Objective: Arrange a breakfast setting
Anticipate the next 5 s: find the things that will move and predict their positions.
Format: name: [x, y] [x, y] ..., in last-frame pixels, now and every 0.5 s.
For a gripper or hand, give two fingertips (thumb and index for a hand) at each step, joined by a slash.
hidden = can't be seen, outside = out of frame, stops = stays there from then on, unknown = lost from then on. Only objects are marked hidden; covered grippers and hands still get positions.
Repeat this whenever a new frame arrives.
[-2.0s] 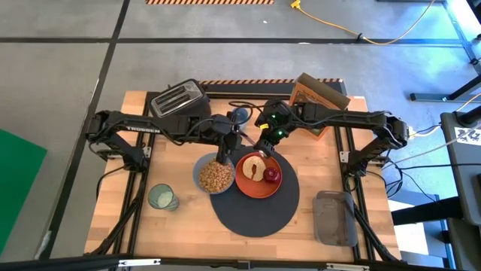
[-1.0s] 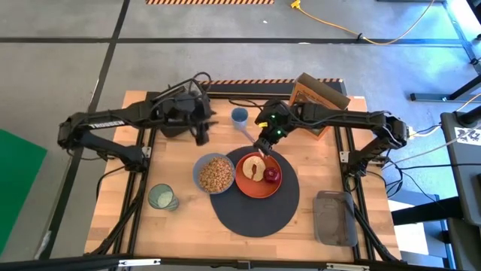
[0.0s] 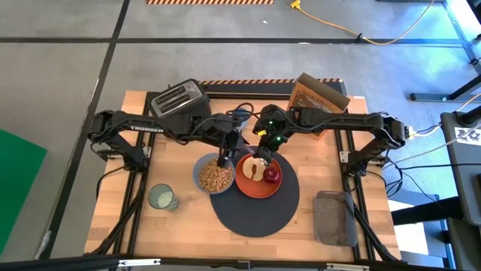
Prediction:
robot's left gripper: [249, 145]/[247, 152] [248, 146]/[247, 150] [248, 145]/[247, 149] [247, 146]/[246, 147] [247, 148]/[247, 149] [250, 145]/[249, 154] [253, 152]/[252, 160] [251, 155]/[250, 163] [251, 157]/[250, 162] stops

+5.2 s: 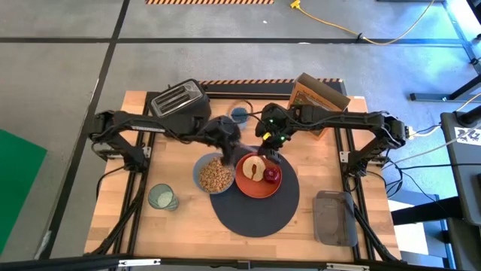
spoon with lavender handle: [253, 150] [253, 148] [254, 149] [255, 151] [256, 156] [257, 162] [257, 163] [256, 161] [256, 156] [254, 142] [252, 124]
hand on the left: outside outside outside outside outside outside outside outside outside [81, 120]/[87, 125] [102, 111]/[104, 117]
robot's left gripper: [241, 143]/[241, 147] [194, 108]/[199, 113] [180, 107]/[186, 112] [200, 112]/[204, 118] [246, 147]/[245, 155] [253, 156]/[251, 164] [251, 160]/[249, 167] [250, 163]/[249, 167] [250, 161]/[250, 162] [251, 148]/[251, 148] [247, 131]/[247, 131]
robot's right gripper: [257, 157]/[257, 157] [259, 155]/[259, 155] [259, 155]/[259, 155] [259, 156]/[259, 156] [260, 159]/[260, 159] [261, 167]/[261, 167] [261, 167]/[261, 167] [257, 162]/[257, 162] [258, 162]/[258, 162] [259, 140]/[261, 132] [265, 107]/[271, 101]

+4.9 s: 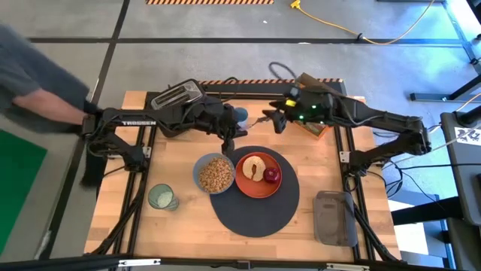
spoon with lavender handle: [252, 125] [251, 120] [250, 116] [248, 114] [248, 111] [250, 114] [252, 118] [264, 125] [282, 151] [289, 178] [294, 181]
hand on the left: [93, 117]/[96, 123] [136, 86]/[137, 92] [176, 59]/[174, 65] [208, 38]/[205, 44] [263, 1]/[263, 6] [307, 0]/[312, 2] [345, 38]/[341, 44] [383, 42]/[376, 48] [407, 34]/[412, 39] [392, 19]/[395, 25] [397, 21]/[401, 26]
robot's left gripper: [247, 133]/[247, 133] [242, 126]/[243, 126] [248, 126]/[248, 126] [247, 123]/[247, 124] [246, 116]/[246, 117] [248, 120]/[249, 121] [248, 121]/[250, 125] [228, 121]/[230, 127] [218, 117]/[220, 123] [219, 123]/[222, 129] [219, 123]/[222, 129]
robot's right gripper: [262, 111]/[269, 104] [264, 115]/[268, 112] [253, 122]/[257, 118] [247, 114]/[252, 111] [248, 110]/[254, 109] [247, 108]/[250, 107] [248, 108]/[249, 108] [257, 115]/[257, 115] [274, 146]/[274, 146] [282, 173]/[282, 173] [288, 173]/[288, 173]

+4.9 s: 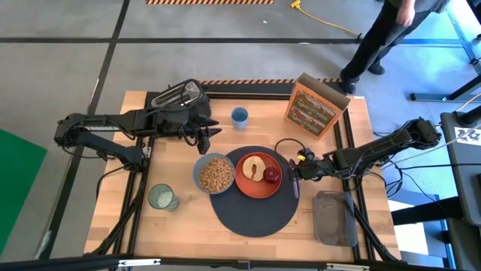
spoon with lavender handle: [295, 180] [291, 184] [286, 184] stops
green glass of milk: [163, 198] [163, 198] [163, 198] [163, 198] [163, 198] [163, 198] [163, 198] [163, 198] [165, 199] [171, 199] [194, 199]
hand on the left: [399, 21]/[404, 26] [388, 20]/[392, 26] [379, 19]/[383, 25] [366, 15]/[369, 20] [362, 15]/[366, 21] [366, 21]/[371, 27] [365, 20]/[369, 26] [363, 19]/[368, 25] [366, 21]/[370, 27] [373, 25]/[378, 31] [389, 26]/[394, 32]
robot's left gripper: [219, 123]/[222, 129] [220, 124]/[222, 130] [222, 127]/[225, 133] [220, 123]/[223, 129] [209, 118]/[212, 123] [201, 137]/[203, 142] [173, 170]/[173, 176] [163, 179]/[163, 185] [163, 182]/[163, 186] [169, 188]/[169, 188] [198, 184]/[198, 184]
robot's right gripper: [288, 173]/[288, 173] [285, 177]/[285, 177] [283, 177]/[288, 177] [286, 169]/[292, 169] [285, 158]/[291, 156] [273, 157]/[277, 153] [271, 144]/[275, 140] [271, 141]/[275, 137] [271, 141]/[275, 137] [273, 141]/[277, 136] [273, 134]/[278, 130]

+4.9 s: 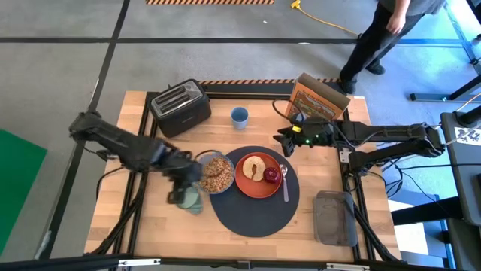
green glass of milk: [189, 199] [214, 200] [229, 200] stops
hand on the left: [389, 27]/[394, 33] [391, 21]/[396, 27] [398, 18]/[402, 24] [404, 18]/[409, 23] [398, 14]/[403, 18] outside outside outside outside outside outside
hand on the right: outside outside outside outside [441, 10]/[443, 17] [433, 17]/[437, 23] [386, 16]/[389, 21] [318, 7]/[317, 10] [268, 1]/[269, 4] outside [174, 73]/[174, 80]
robot's left gripper: [189, 186]/[189, 186] [228, 190]/[228, 191] [233, 190]/[232, 191] [232, 174]/[231, 185] [229, 134]/[230, 147] [202, 127]/[202, 134] [214, 127]/[214, 128] [199, 129]/[199, 130] [196, 144]/[196, 144] [190, 146]/[190, 146] [191, 152]/[191, 152]
robot's right gripper: [273, 136]/[277, 132] [276, 139]/[279, 134] [294, 136]/[297, 131] [299, 133]/[302, 129] [294, 141]/[294, 136] [309, 144]/[309, 143] [303, 142]/[303, 142] [309, 146]/[309, 146] [306, 154]/[306, 154] [308, 155]/[308, 155] [304, 158]/[304, 158]

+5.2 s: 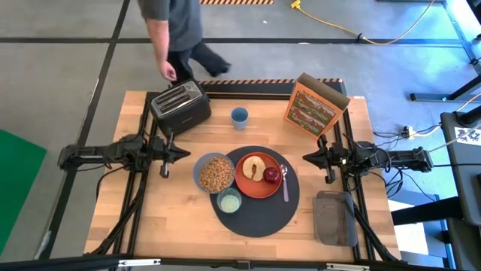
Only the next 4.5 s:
hand on the right: [174, 73]/[174, 80] [125, 79]/[130, 84] [84, 99]/[91, 105] [92, 127]/[87, 135] [3, 145]/[1, 153] outside outside outside outside outside

